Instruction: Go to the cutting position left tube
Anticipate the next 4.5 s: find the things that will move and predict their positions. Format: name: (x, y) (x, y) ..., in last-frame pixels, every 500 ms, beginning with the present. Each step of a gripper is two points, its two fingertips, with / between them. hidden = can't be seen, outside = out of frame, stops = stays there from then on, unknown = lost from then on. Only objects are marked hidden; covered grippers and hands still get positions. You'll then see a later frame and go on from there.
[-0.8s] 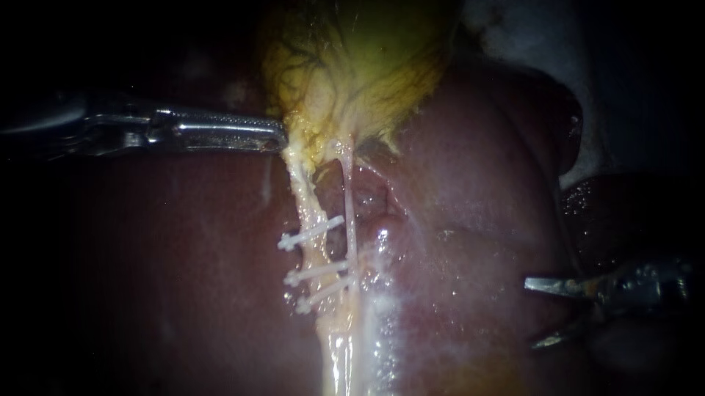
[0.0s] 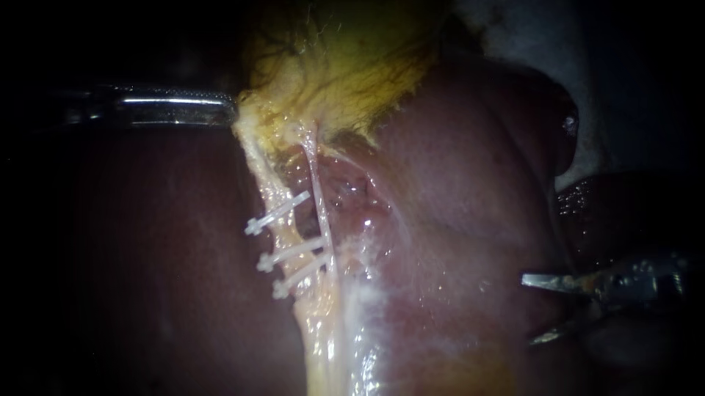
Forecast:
right gripper: (522, 279)/(528, 343) (476, 264)/(487, 331) (414, 245)/(428, 310) (357, 222)/(374, 280) (325, 214)/(340, 267) (311, 215)/(323, 261) (302, 214)/(305, 255) (284, 220)/(287, 259) (261, 231)/(272, 267) (237, 242)/(256, 276)

